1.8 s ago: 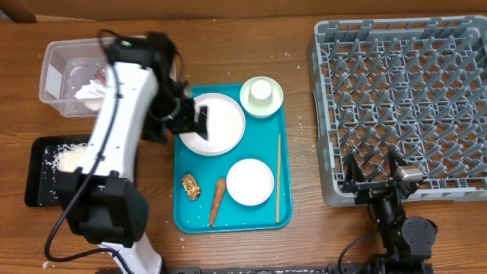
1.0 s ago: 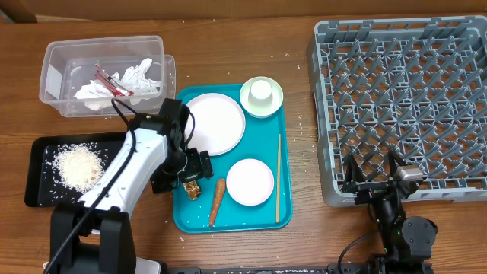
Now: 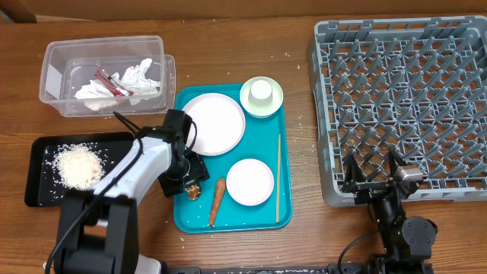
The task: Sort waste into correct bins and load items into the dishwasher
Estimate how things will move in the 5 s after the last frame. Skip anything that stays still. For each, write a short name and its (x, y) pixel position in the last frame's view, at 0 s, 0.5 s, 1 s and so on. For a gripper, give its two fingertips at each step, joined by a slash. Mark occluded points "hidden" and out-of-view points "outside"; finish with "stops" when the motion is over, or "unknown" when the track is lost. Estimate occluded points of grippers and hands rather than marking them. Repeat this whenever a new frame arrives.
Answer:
brown food scrap: (191, 186) (191, 186) (192, 183) (193, 183) (193, 183) (193, 177) hidden hidden (122, 176) (122, 176) hidden
robot's left gripper: (181, 192)/(203, 181) (183, 194)/(202, 184) (186, 186)/(200, 179) (184, 188)/(204, 180) (187, 191)/(204, 185) (188, 187)/(201, 182) (174, 132)/(188, 125) (110, 135)/(122, 124) (92, 155)/(103, 142) (128, 139)/(148, 126) (194, 174)/(217, 174)

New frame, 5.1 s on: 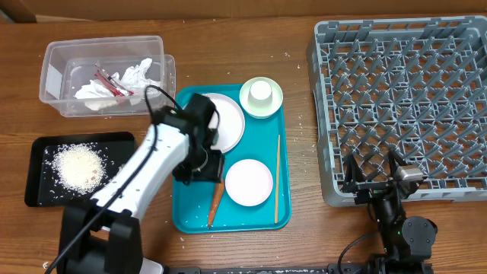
carrot: (216, 201) (216, 201) (216, 201) (214, 202) (209, 195) (203, 184) (163, 157) (113, 153) (88, 156) (93, 156) (92, 155)
robot's left gripper: (198, 181)/(220, 182) (201, 200)/(223, 204) (201, 204)/(221, 207) (203, 195)/(223, 198) (205, 201)/(214, 202) (204, 197)/(210, 197) (159, 151)/(166, 148) (96, 150)/(102, 144) (69, 149)/(76, 142) (75, 159)/(84, 149) (96, 124)/(110, 113)

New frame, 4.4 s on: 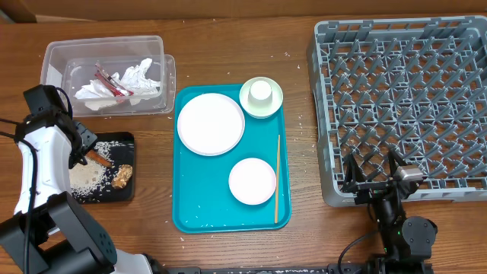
robot's left gripper: (74, 158)/(83, 149) (90, 137)/(102, 125) (152, 104)/(187, 96) (204, 112)/(238, 113) (200, 112)/(232, 116) (117, 80)/(156, 67) (69, 107)/(103, 82) stops
robot's right gripper: (350, 155)/(389, 151) (350, 155)/(389, 151) (350, 155)/(389, 151) (350, 155)/(389, 151) (350, 155)/(389, 151) (350, 155)/(389, 151) (350, 155)/(389, 151) (358, 150)/(399, 142) (367, 169)/(400, 145) (377, 100)/(417, 79) (262, 52)/(292, 43)

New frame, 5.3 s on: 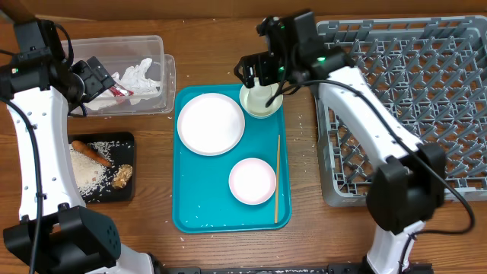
white cup: (261, 93) (261, 93) (261, 93) (261, 93) hidden hidden hidden (341, 41) (428, 53) (482, 75) (477, 100)
robot's right gripper: (236, 73)/(266, 65) (242, 78)/(275, 74) (247, 77)/(281, 79) (244, 93)/(277, 93) (239, 97)/(273, 94) (244, 98)/(271, 96) (249, 97)/(271, 95) (282, 52)/(306, 55) (459, 30)/(482, 47) outside outside

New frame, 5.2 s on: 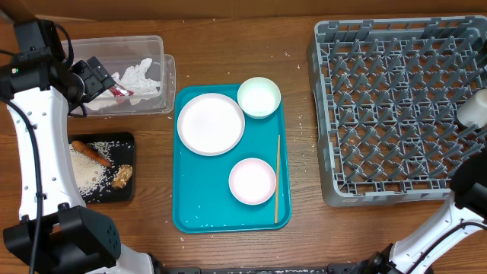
pale green bowl: (259, 97) (259, 97) (259, 97) (259, 97) (259, 97) (259, 95) (297, 76) (389, 39) (417, 40) (426, 53) (427, 69)
robot's right gripper: outside (469, 51)/outside (300, 30)/(329, 35) (229, 81)/(253, 82) (229, 89)/(249, 91) (239, 95)/(245, 95) (265, 58)/(265, 58) (416, 14)/(416, 14) (423, 28)/(423, 28) (455, 34)/(455, 47) (469, 12)/(484, 41)

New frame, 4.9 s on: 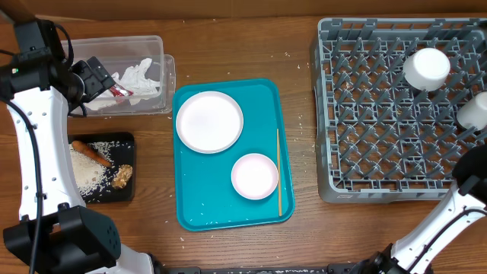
large white plate: (209, 122) (209, 122) (209, 122) (209, 122) (208, 123) (208, 123) (208, 123) (209, 124) (234, 93) (309, 48) (395, 29)
robot's right gripper: (482, 22)/outside (306, 24)/(342, 35) (239, 57)/(267, 54) (236, 98)/(254, 97) (228, 114)/(243, 112) (235, 116)/(245, 115) (239, 118)/(244, 118) (241, 123)/(242, 123) (246, 105)/(247, 105) (367, 42)/(368, 42) (457, 33)/(457, 33)

